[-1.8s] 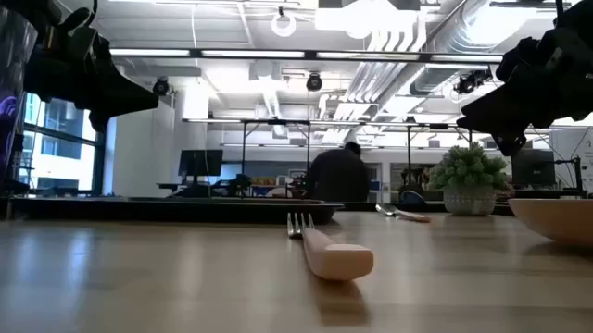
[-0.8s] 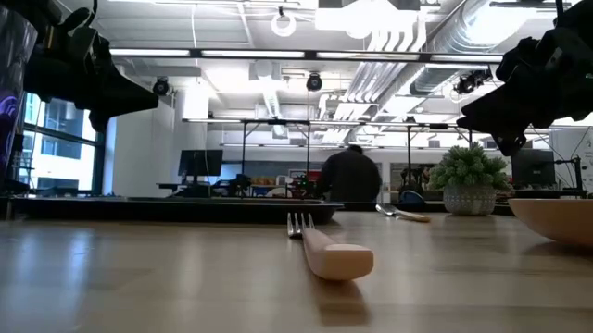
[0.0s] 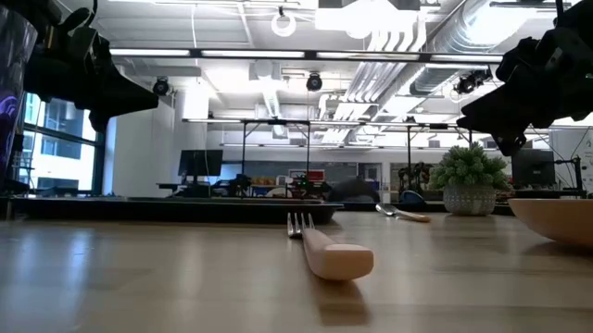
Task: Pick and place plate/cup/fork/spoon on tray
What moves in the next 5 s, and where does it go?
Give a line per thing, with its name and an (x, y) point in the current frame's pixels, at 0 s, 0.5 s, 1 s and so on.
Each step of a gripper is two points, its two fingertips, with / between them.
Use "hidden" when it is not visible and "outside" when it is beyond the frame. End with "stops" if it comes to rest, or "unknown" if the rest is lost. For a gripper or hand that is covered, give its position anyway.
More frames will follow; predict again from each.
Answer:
robot's right gripper: (462, 113)/(458, 123) (462, 113)/(458, 123) (462, 113)/(458, 123) (462, 113)/(458, 123) (460, 104)/(456, 116) (451, 35)/(447, 50) outside outside/(461, 1) (430, 51)/(443, 61) (413, 100)/(430, 106) (398, 143)/(415, 146)

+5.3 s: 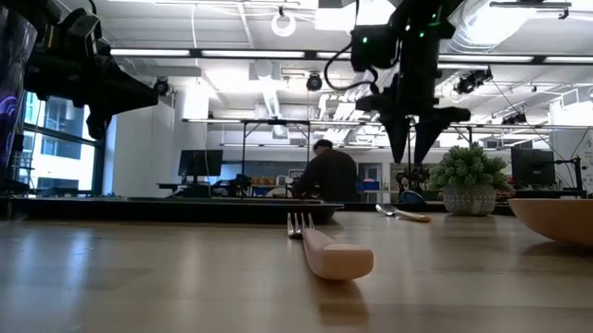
spoon with wooden handle: (402, 214) (402, 214) (402, 214) (402, 214) (402, 214) (398, 201) (361, 172) (305, 137) (291, 110) (309, 105) (304, 146)
robot's right gripper: (398, 165)/(415, 167) (394, 195)/(412, 194) (391, 203)/(407, 202) (396, 221)/(412, 218) (403, 221)/(406, 221) (399, 209)/(402, 209) (351, 168)/(353, 169) (303, 130)/(305, 132) (292, 102)/(293, 104) (306, 101)/(308, 102) (296, 158)/(298, 159)

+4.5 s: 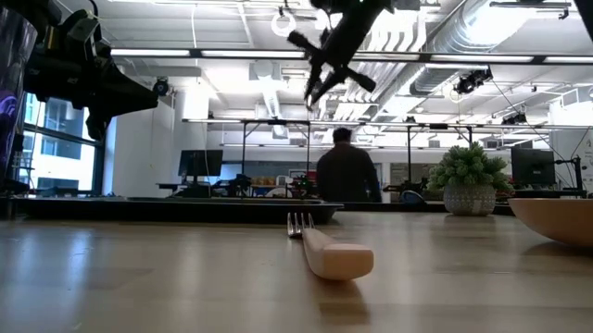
spoon with wooden handle: (309, 105) (304, 146) (300, 187) (301, 197) (302, 200) stops
robot's right gripper: (306, 101)/(308, 102) (296, 158)/(298, 159) (295, 189)/(297, 190) (301, 199)/(304, 200) (302, 205)/(304, 206) (301, 208)/(306, 209) (301, 208)/(307, 209) (299, 208)/(305, 209) (295, 206)/(310, 210) (289, 205)/(304, 209) (295, 207)/(310, 211)

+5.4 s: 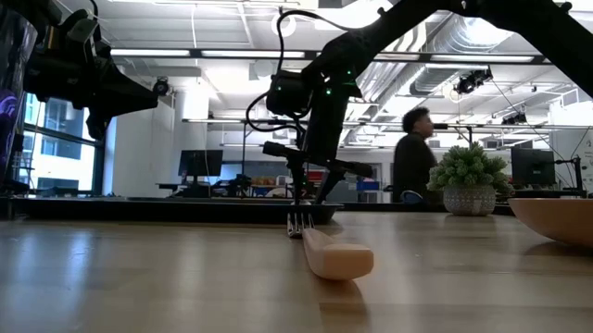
robot's left gripper: (158, 105)/(158, 101) (158, 105)/(158, 101) (156, 82)/(156, 78) (162, 58)/(163, 55) (181, 62)/(185, 59) (186, 75)/(195, 72) (170, 123)/(181, 121) (154, 144)/(166, 144) (125, 166)/(138, 167) (96, 180)/(111, 183) (77, 186)/(92, 190)
robot's right gripper: (297, 208)/(312, 211) (295, 197)/(310, 201) (290, 148)/(303, 154) (296, 88)/(307, 96) (316, 37)/(326, 46) (348, 6)/(355, 15) (358, 10)/(365, 18) (360, 14)/(367, 21) stops

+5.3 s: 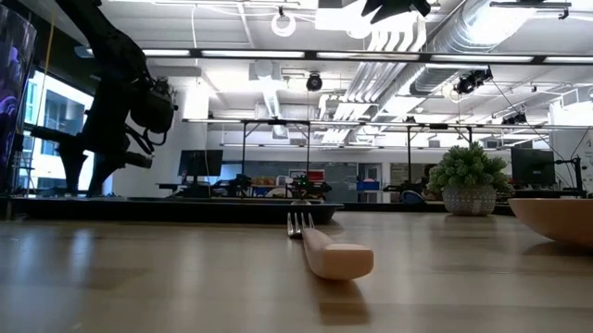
spoon with wooden handle: (301, 203) (303, 203) (306, 203) (310, 203) (328, 204) (357, 204) (364, 204) (370, 204) (376, 204) (379, 204) (383, 204)
black tray: (173, 210) (178, 210) (182, 210) (190, 210) (214, 210) (244, 210) (260, 211) (269, 211) (278, 211) (282, 211) (286, 211)
robot's left gripper: (72, 191)/(88, 195) (67, 202)/(83, 206) (74, 205)/(87, 207) (83, 206)/(96, 208) (106, 208)/(119, 209) (129, 211)/(139, 211) (138, 215)/(149, 215) (148, 214)/(158, 214) (165, 208)/(175, 207) (164, 207)/(174, 206) (165, 207)/(181, 205)

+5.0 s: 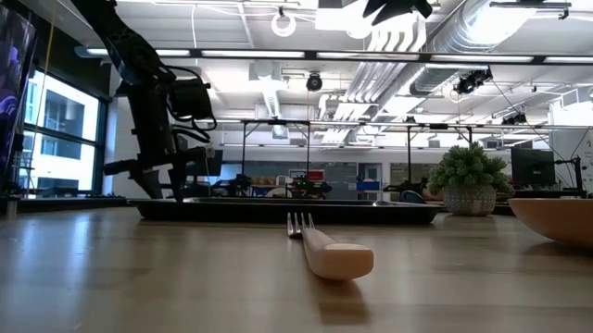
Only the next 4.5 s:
robot's left gripper: (165, 207)/(181, 205) (164, 205)/(181, 203) (164, 186)/(180, 182) (191, 129)/(203, 118) (214, 58)/(217, 40) (211, 41)/(212, 20) (206, 1)/outside (198, 35)/(199, 13) (184, 70)/(190, 53) (185, 70)/(190, 53)
robot's right gripper: (363, 19)/(370, 25) (363, 19)/(370, 25) (363, 19)/(370, 25) (357, 8)/(362, 18) outside outside outside outside outside outside/(267, 16)

